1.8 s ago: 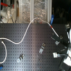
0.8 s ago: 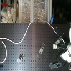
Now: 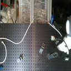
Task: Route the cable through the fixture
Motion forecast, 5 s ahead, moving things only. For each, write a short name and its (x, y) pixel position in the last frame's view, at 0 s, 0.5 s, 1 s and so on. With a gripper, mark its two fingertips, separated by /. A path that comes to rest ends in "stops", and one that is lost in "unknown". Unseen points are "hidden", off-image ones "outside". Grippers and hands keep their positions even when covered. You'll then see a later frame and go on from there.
robot's right gripper: (61, 38)/(61, 37) (59, 37)/(59, 36) (59, 36)/(59, 36) (56, 37)/(57, 37) (57, 39)/(58, 38) (57, 39)/(58, 39) (55, 40)/(55, 40) (52, 40)/(52, 40) (55, 40)/(56, 40) (54, 40)/(55, 40) (52, 42)/(52, 42)

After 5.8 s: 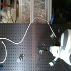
robot's right gripper: (56, 48)/(57, 48) (59, 45)/(59, 45) (60, 42)/(60, 42) (59, 40)/(60, 40) (58, 37)/(59, 36) (56, 37)/(56, 36) (55, 38)/(56, 37) (55, 38)/(55, 38) (55, 39)/(56, 38) (56, 38)/(57, 38) (56, 38)/(56, 38)

